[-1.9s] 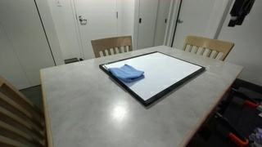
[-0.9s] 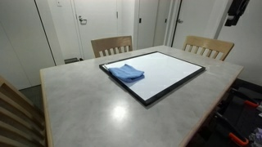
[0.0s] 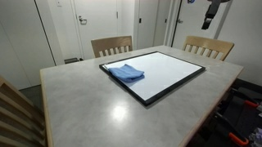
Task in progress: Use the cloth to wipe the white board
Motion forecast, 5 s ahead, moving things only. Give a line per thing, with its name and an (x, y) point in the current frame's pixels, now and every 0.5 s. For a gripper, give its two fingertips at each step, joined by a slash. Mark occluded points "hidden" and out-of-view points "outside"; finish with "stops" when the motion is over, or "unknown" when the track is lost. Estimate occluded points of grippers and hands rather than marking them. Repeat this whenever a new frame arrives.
gripper: (203, 29)/(205, 29) (191, 33)/(194, 33) (178, 36)/(181, 37) (165, 41)/(168, 43) (155, 46)/(157, 49) (151, 48)/(152, 51) (146, 48)/(145, 53) (137, 52)/(132, 60) (131, 57)/(124, 66) (124, 62)/(116, 71) (124, 63)/(116, 73)

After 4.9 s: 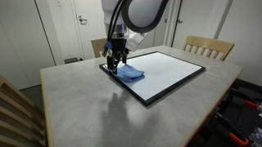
blue cloth: (126, 73) (126, 73) (126, 73) (126, 73) (126, 73) (127, 73) (128, 72) (129, 71) (124, 69) (113, 67) (111, 57)
white marker with black cap: (108, 69) hidden hidden hidden hidden (108, 69) (108, 69) (108, 69) (107, 70) (104, 72) (96, 74)
gripper: (123, 63)/(115, 73) (127, 64)/(118, 76) (125, 64)/(115, 76) (128, 64)/(117, 76) (131, 70)/(119, 82) (132, 67)/(121, 79) (133, 67)/(123, 80) (131, 70)/(126, 76) (117, 71)/(117, 72) (109, 65)/(108, 65) (111, 52)/(111, 53)

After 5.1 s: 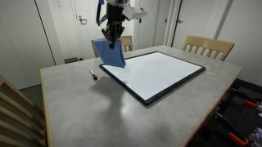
blue cloth: (111, 53) (106, 47) (99, 53) (108, 57) (114, 61) (118, 67) (119, 71) (120, 70) (128, 67) (137, 65) (145, 64)
gripper: (112, 48)/(111, 48) (109, 41)/(108, 41) (100, 47)/(100, 47) (107, 48)/(106, 48) (118, 59)/(118, 59) (124, 67)/(124, 67) (123, 71)/(122, 71) (124, 71)/(123, 71) (133, 67)/(133, 67) (140, 66)/(140, 66) (148, 64)/(148, 64)

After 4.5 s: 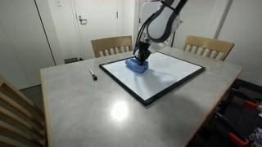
blue cloth: (137, 65) (145, 64) (152, 62) (158, 61) (162, 59) (166, 58) (169, 56) (172, 54) (177, 49) (175, 49) (168, 57)
gripper: (141, 65)/(141, 66) (149, 64)/(148, 64) (155, 62)/(155, 63) (161, 60)/(161, 61) (168, 59)/(167, 60) (170, 57)/(170, 57) (172, 54)/(171, 55) (176, 51)/(176, 52) (181, 45)/(180, 45) (176, 42)/(176, 42) (164, 60)/(164, 60)

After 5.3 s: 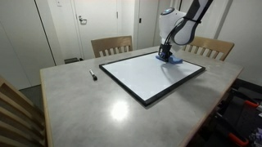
blue cloth: (169, 59) (164, 61) (153, 63) (146, 65) (142, 66) (137, 68) (133, 69) (128, 70) (123, 73) (118, 71) (110, 66)
gripper: (167, 61)/(166, 61) (162, 62)/(162, 63) (151, 66)/(151, 66) (145, 68)/(145, 68) (141, 68)/(140, 68) (136, 69)/(135, 69) (130, 69)/(129, 69) (125, 72)/(125, 72) (119, 75)/(119, 75) (114, 72)/(113, 72) (110, 63)/(109, 63)

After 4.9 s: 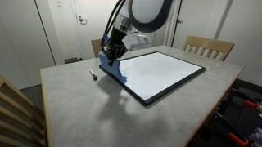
blue cloth: (112, 67) (100, 62) (107, 71) (124, 78) (133, 81) (136, 83) (141, 84) (147, 83) (155, 80) (165, 76) (172, 73)
gripper: (110, 65)/(110, 65) (99, 55)/(98, 55) (109, 62)/(108, 63) (132, 73)/(131, 73) (139, 75)/(138, 75) (142, 77)/(141, 78) (148, 80)/(148, 81) (154, 80)/(153, 81) (161, 77)/(160, 78) (172, 73)/(171, 73) (179, 70)/(178, 70)

